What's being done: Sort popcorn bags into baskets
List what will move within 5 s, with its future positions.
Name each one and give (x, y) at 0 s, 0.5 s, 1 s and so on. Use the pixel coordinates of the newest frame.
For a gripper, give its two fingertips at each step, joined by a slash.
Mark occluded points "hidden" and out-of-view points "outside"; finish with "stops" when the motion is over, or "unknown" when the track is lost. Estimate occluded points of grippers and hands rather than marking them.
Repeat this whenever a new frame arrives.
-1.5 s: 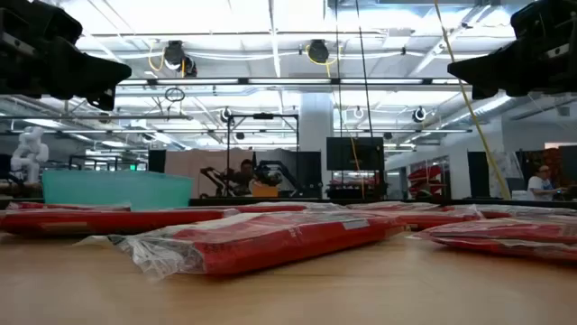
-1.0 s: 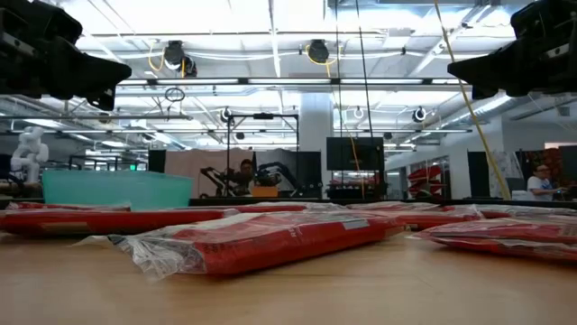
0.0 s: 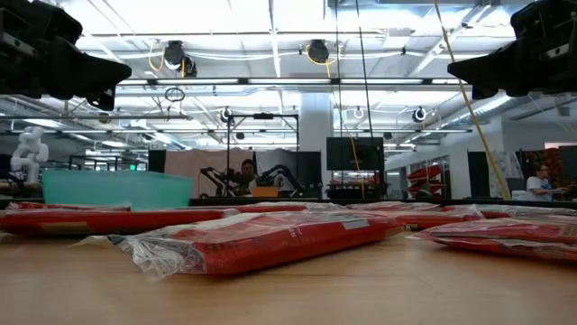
robot's left gripper: (129, 72)/(127, 71) (129, 72)/(127, 71) (129, 72)/(127, 71) (129, 72)/(127, 71) (129, 72)/(127, 71) (130, 66)/(128, 65) (133, 51)/(131, 49) outside outside (137, 35)/(135, 33) (109, 51)/(107, 48)
robot's right gripper: (451, 69)/(451, 69) (451, 69)/(451, 69) (451, 69)/(451, 69) (451, 69)/(451, 69) (451, 69)/(451, 69) (449, 71)/(449, 71) (449, 70)/(449, 70) (449, 72)/(449, 72) (446, 81)/(446, 81) (434, 61)/(434, 61) (377, 51)/(377, 51)

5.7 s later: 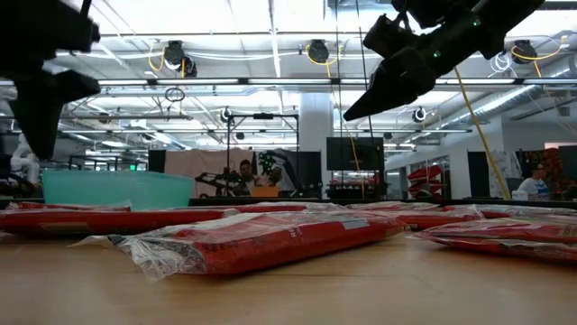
red popcorn bag: (68, 212) (68, 212) (68, 213) (109, 198) (160, 180) (208, 168) (223, 164) (231, 156) (233, 143) (233, 133) (212, 131)
robot's left gripper: (44, 162)/outside (28, 198)/outside (41, 214)/outside (82, 207)/(80, 208) (185, 142)/(185, 142) (229, 127)/(229, 127) (246, 113)/(245, 114) (206, 116)/(205, 123) (218, 132)/(219, 145) (231, 137)/(231, 139) (209, 88)/(209, 89)
robot's right gripper: (345, 116)/(345, 116) (351, 125)/(351, 125) (346, 119)/(346, 119) (340, 99)/(340, 99) (300, 113)/(300, 113) (251, 143)/(255, 133) (253, 163)/(253, 161) (267, 167)/(267, 166) (264, 146)/(264, 146) (263, 146)/(263, 145) (300, 126)/(305, 118)

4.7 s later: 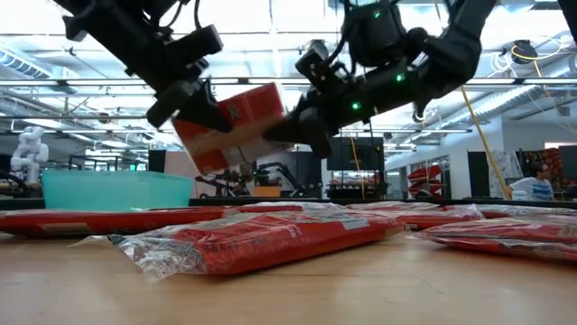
red popcorn bag: (233, 129) (198, 132) (164, 135) (149, 151) (147, 171) (145, 186) hidden hidden hidden hidden hidden
robot's left gripper: (228, 125)/(228, 127) (188, 74)/(188, 77) (153, 106)/(152, 109) (147, 146)/(146, 148) (146, 170)/(143, 173) (144, 173)/(142, 177) (136, 186)/(135, 190) (133, 185)/(133, 188) (130, 210)/(130, 211) (128, 207)/(128, 207) (144, 169)/(144, 169)
robot's right gripper: (270, 139)/(272, 136) (315, 126)/(320, 118) (322, 126)/(326, 121) (322, 124)/(326, 120) stops

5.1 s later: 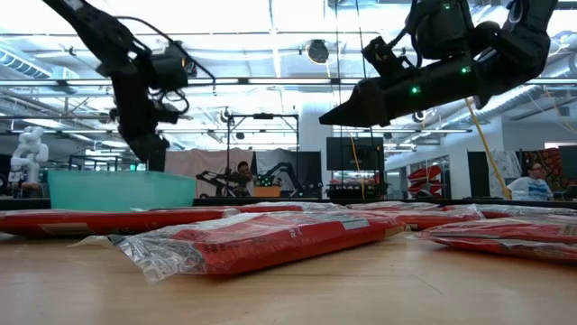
red popcorn bag: (298, 209) (298, 209) (298, 209) (298, 209) (298, 209) (290, 192) (299, 179) (300, 174) (300, 168) (276, 160) (272, 156)
robot's left gripper: (145, 161)/(145, 161) (178, 149)/(178, 149) (220, 128)/(220, 128) (249, 130)/(249, 130) (252, 148)/(252, 148) (262, 150)/(262, 153) (283, 139)/(291, 155) (285, 147)/(291, 158) (292, 156)/(293, 157) (261, 145)/(261, 146) (262, 136)/(262, 136)
robot's right gripper: (320, 122)/(325, 121) (326, 154)/(330, 152) (344, 174)/(346, 169) (331, 198)/(331, 188) (322, 218)/(321, 214) (306, 172)/(306, 172) (317, 143)/(317, 143) (317, 139)/(317, 139) (316, 136)/(316, 136) (315, 101)/(323, 105) (299, 123)/(305, 121)

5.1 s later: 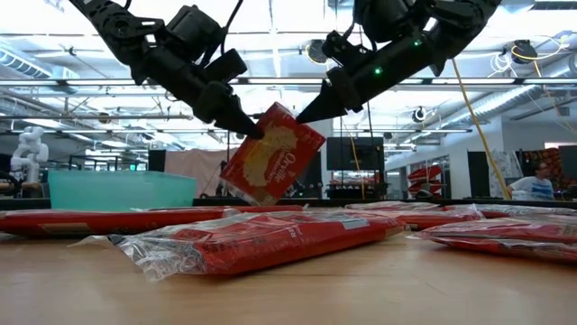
red popcorn bag: (272, 155) (276, 151) (271, 152) (266, 150) (268, 129) (261, 92) (258, 74) (201, 84) (144, 103) (120, 134) (124, 160)
robot's left gripper: (262, 136)/(262, 136) (268, 126)/(268, 126) (268, 127)/(268, 127) (265, 123)/(265, 123) (223, 111)/(224, 109) (220, 93)/(219, 89) (223, 63)/(223, 62) (174, 67)/(174, 66) (126, 84)/(126, 84) (105, 109)/(106, 108) (110, 140)/(111, 139)
robot's right gripper: (299, 121)/(303, 121) (299, 121)/(300, 121) (295, 136)/(297, 136) (295, 136)/(295, 136) (306, 129)/(306, 129) (296, 92)/(296, 93) (293, 78)/(293, 79) (297, 99)/(299, 102) (305, 119)/(307, 119) (310, 119)/(311, 119) (311, 119)/(313, 119)

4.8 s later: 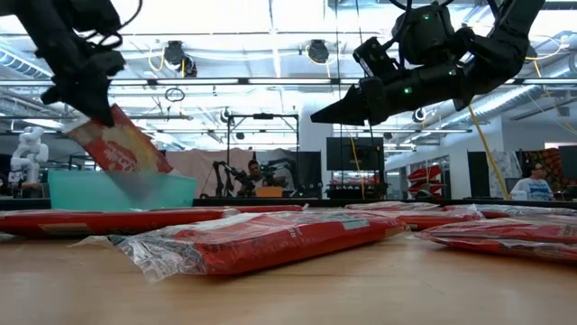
red popcorn bag: (121, 153) (128, 172) (129, 182) (131, 193) stops
robot's left gripper: (110, 128)/(111, 128) (106, 154)/(112, 153) (104, 155)/(119, 155) (129, 133)/(143, 135) (141, 173)/(151, 176) (140, 203)/(145, 205) (143, 172)/(148, 173) (187, 121)/(191, 120) (223, 100)/(226, 96) (234, 121)/(236, 118) (235, 123)/(238, 120)
robot's right gripper: (311, 119)/(313, 119) (311, 119)/(313, 119) (311, 119)/(313, 119) (311, 119)/(313, 119) (311, 118)/(313, 119) (311, 118)/(313, 119) (311, 118)/(313, 119) (333, 160)/(337, 161) (385, 157)/(392, 161) (394, 177)/(413, 185) (382, 201)/(397, 209)

